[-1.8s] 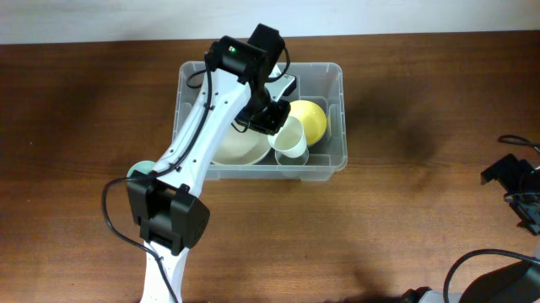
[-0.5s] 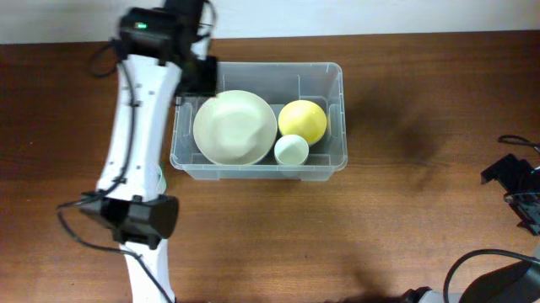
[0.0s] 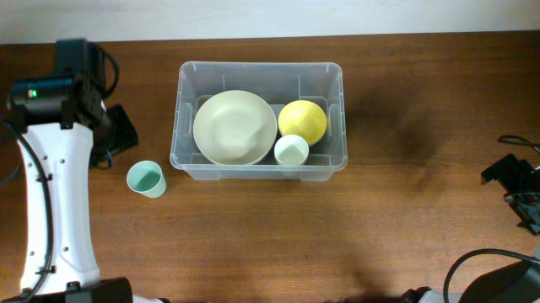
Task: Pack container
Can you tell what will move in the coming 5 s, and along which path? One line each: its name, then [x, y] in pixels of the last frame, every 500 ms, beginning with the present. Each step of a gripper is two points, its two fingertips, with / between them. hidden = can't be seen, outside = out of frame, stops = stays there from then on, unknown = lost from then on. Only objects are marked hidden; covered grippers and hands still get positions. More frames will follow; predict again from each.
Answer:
green cup: [147, 179] [147, 179] [147, 179] [147, 179] [149, 180] [107, 126] [174, 120] [272, 128] [286, 137] [288, 145] [292, 148]
robot's left gripper: [104, 160]/[128, 148] [130, 201]/[148, 188] [120, 198]/[137, 184] [125, 194]/[141, 180] [134, 190]/[136, 188] [92, 149]/[92, 149] [194, 70]/[194, 70] [275, 123]/[275, 123] [267, 138]/[267, 138] [263, 137]/[270, 138] [237, 131]/[278, 134]

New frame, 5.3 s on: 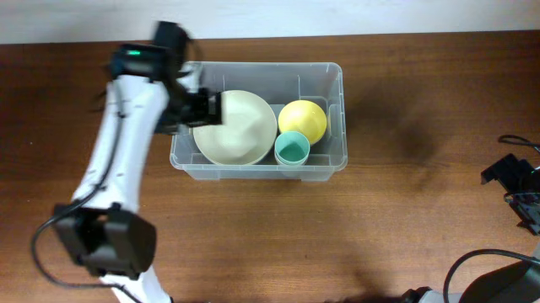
robot's left gripper: [180, 129]/[222, 122] [139, 152]/[185, 136] [156, 100]/[203, 102] [175, 97]/[218, 116] [139, 159]/[191, 170] [141, 176]/[192, 185] [146, 187]/[193, 196] stops
robot's right gripper: [486, 183]/[516, 221] [486, 183]/[516, 220] [486, 183]/[516, 220] [486, 183]/[516, 220] [486, 183]/[516, 220] [486, 183]/[516, 220] [486, 183]/[516, 220] [486, 183]/[516, 220] [486, 183]/[516, 220] [486, 183]/[516, 220] [489, 148]/[524, 182]

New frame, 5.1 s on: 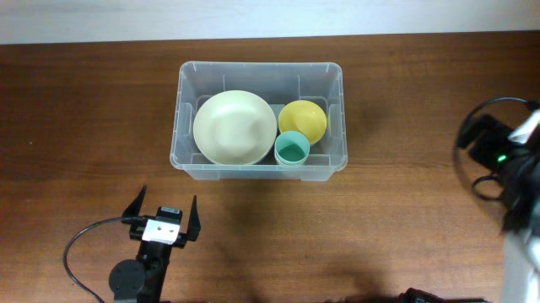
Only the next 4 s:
robot's right gripper: [477, 126]/[517, 155] [410, 157]/[459, 163] [394, 170]/[447, 164] [392, 176]/[445, 170] [381, 180]/[429, 174] [376, 186]/[421, 181] stops

